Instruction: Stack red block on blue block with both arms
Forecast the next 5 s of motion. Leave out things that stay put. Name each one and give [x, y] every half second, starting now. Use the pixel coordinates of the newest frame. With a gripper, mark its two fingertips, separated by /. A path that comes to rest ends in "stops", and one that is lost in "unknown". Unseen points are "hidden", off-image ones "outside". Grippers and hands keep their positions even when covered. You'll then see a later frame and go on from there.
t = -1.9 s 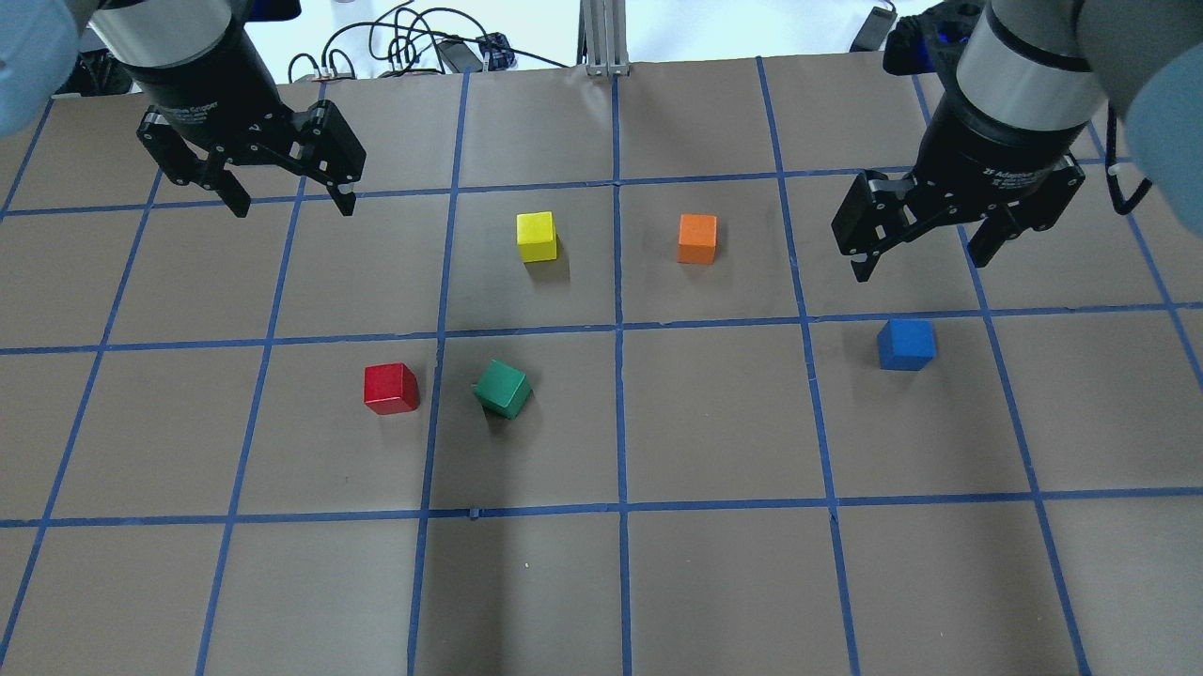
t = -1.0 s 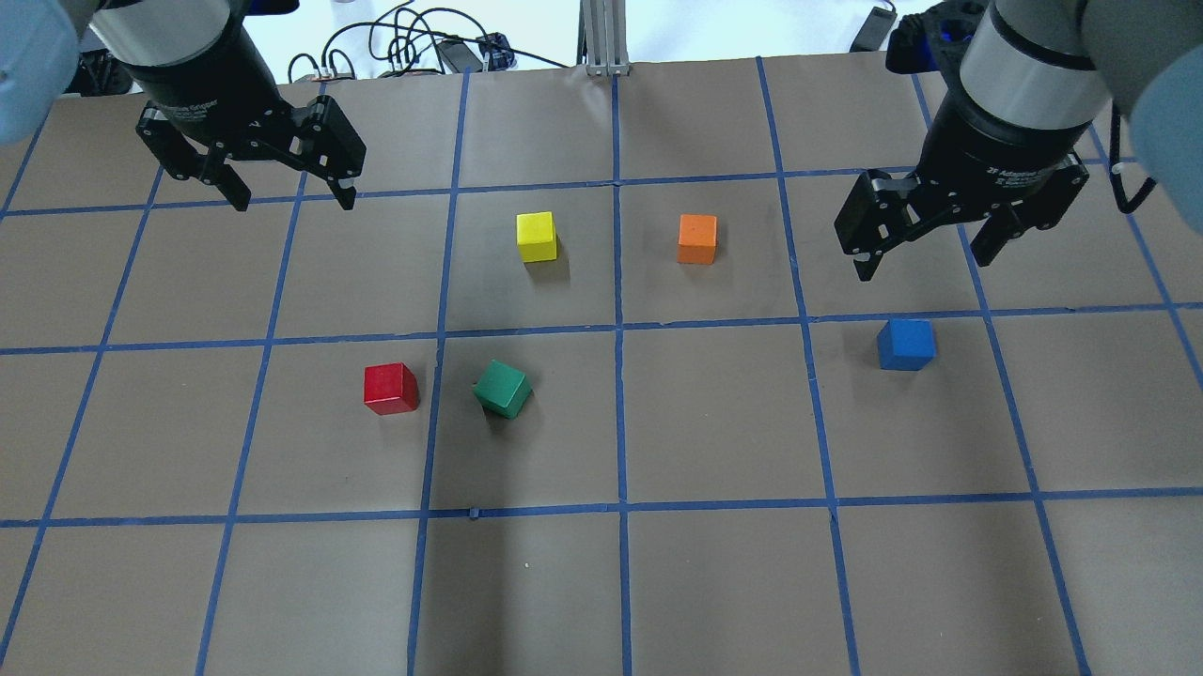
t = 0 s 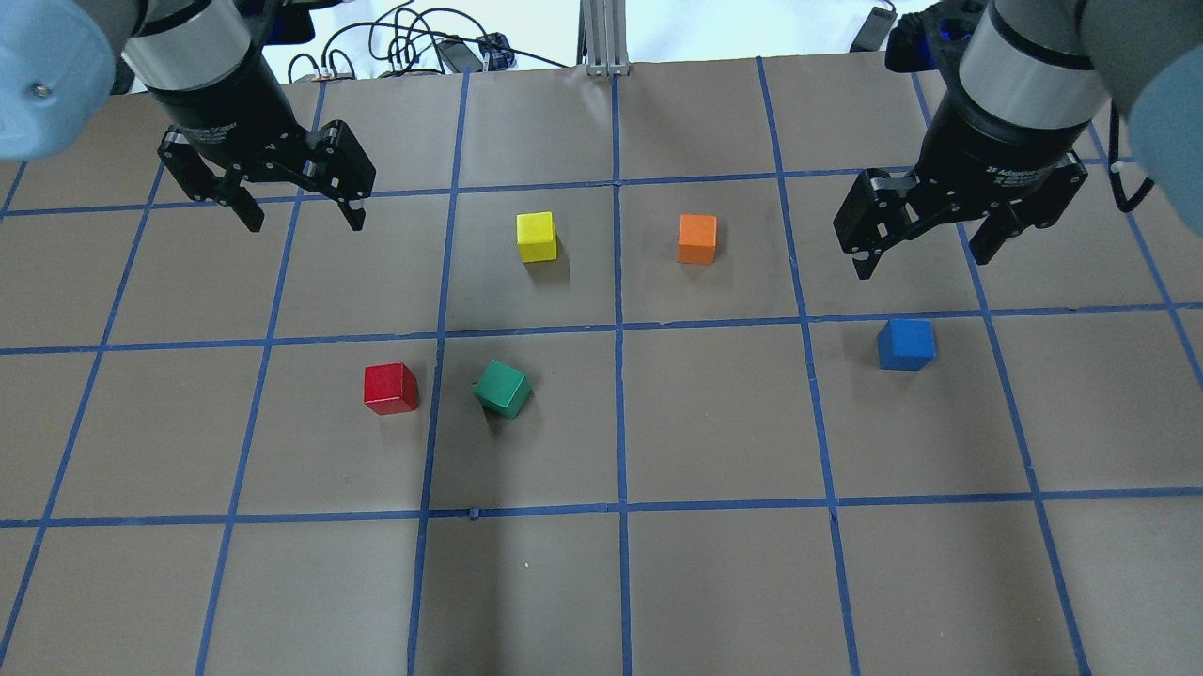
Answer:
red block: [391, 389] [391, 389] [391, 389] [392, 383] [394, 364] [402, 344] [459, 312] [577, 282] [623, 300] [626, 315] [626, 315]
robot's left gripper: [284, 267]/[371, 264] [307, 348]/[381, 342] [336, 394]/[403, 389] [352, 398]/[416, 393] [368, 385]/[406, 383] [384, 347]/[423, 343] [463, 307]/[503, 302] [560, 282]/[600, 275] [603, 303]/[641, 298] [603, 318]/[643, 313] [576, 301]/[642, 295]

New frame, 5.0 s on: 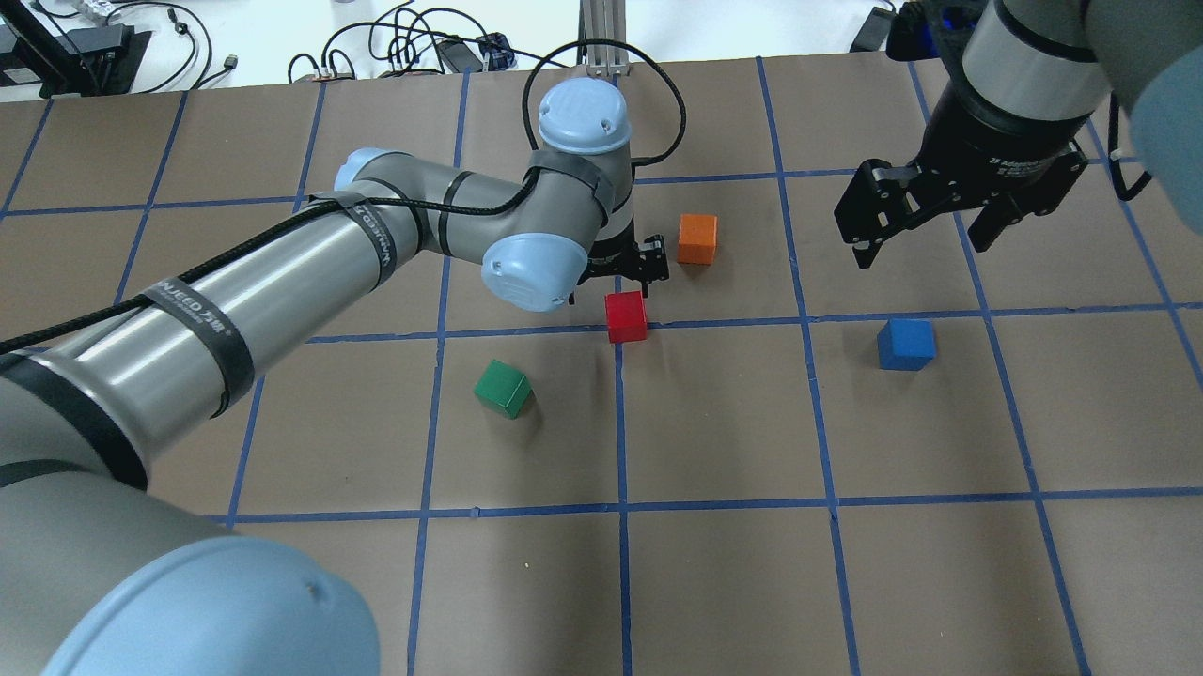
red block: [626, 315] [626, 315] [626, 315] [626, 315] [626, 315] [626, 315] [626, 315] [626, 315] [637, 310] [666, 293] [714, 279]
robot's left gripper: [572, 297]/[638, 291] [461, 245]/[538, 240] [291, 198]/[383, 193] [232, 197]/[330, 191] [226, 210]/[326, 204] stops
robot's right gripper: [868, 259]/[976, 244] [857, 261]/[965, 249] [790, 256]/[885, 248] [706, 250]/[790, 242] [648, 261]/[724, 250] [618, 280]/[689, 273] [604, 295]/[671, 288] [600, 307]/[665, 301] [600, 314]/[658, 309] [612, 309]/[651, 305] [683, 275]/[727, 274]

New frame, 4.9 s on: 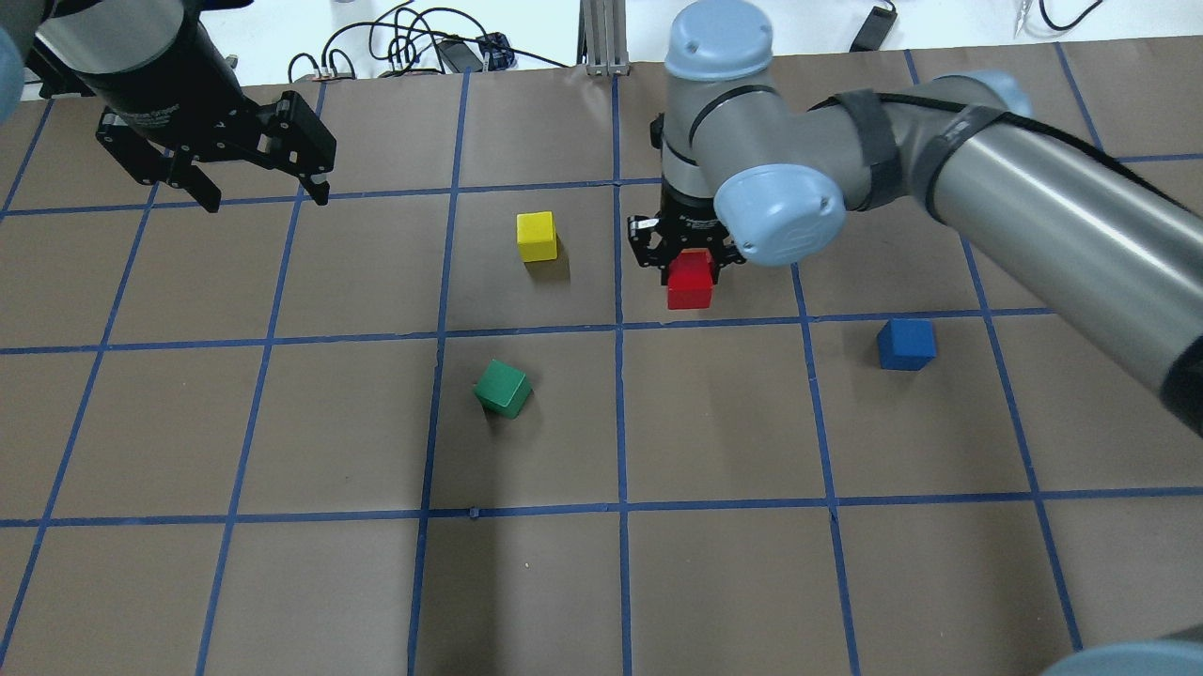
red block: [690, 280] [821, 276] [909, 296] [930, 310] [929, 318] [926, 323] stops
robot's right gripper: [661, 283]/[704, 282] [797, 262]/[843, 260] [892, 291]/[938, 288] [915, 312]/[959, 308] [912, 317]/[957, 313] [910, 319]/[954, 315] [907, 320]/[951, 317] [907, 324]/[952, 321] [895, 331]/[968, 325] [913, 301]/[995, 294] [933, 243]/[1030, 236]

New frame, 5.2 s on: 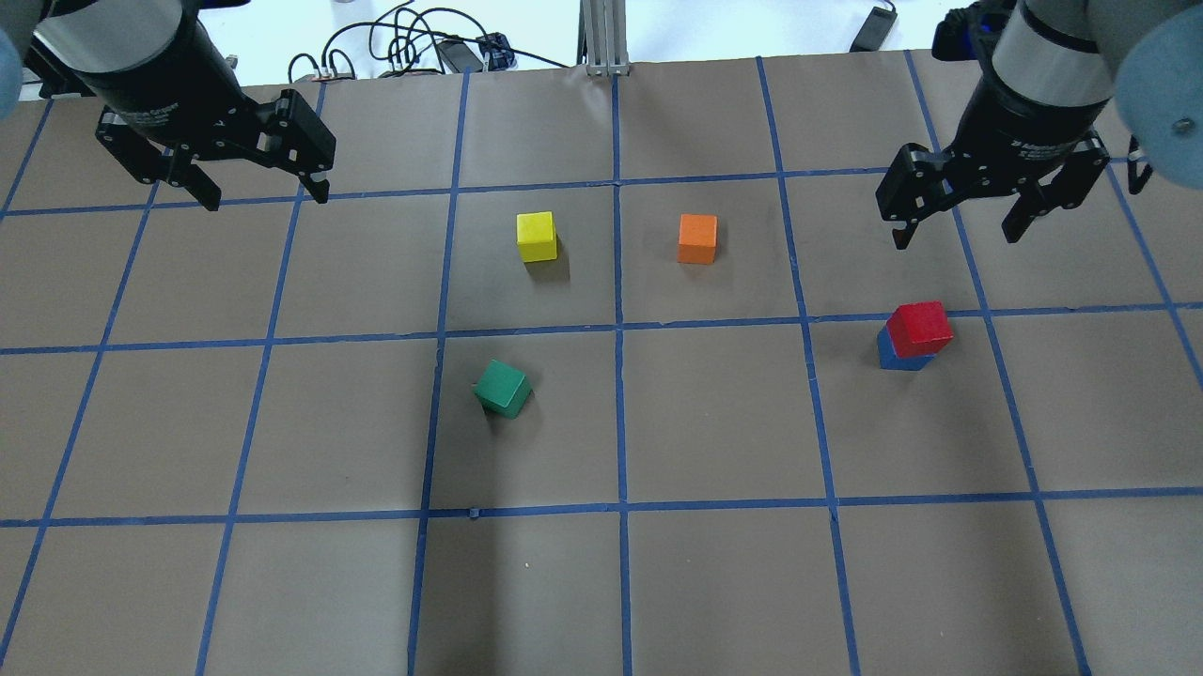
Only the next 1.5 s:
robot's right gripper: [910, 241]/[1013, 235] [855, 255]/[960, 250] [839, 248]/[943, 244] [840, 245]/[944, 243]

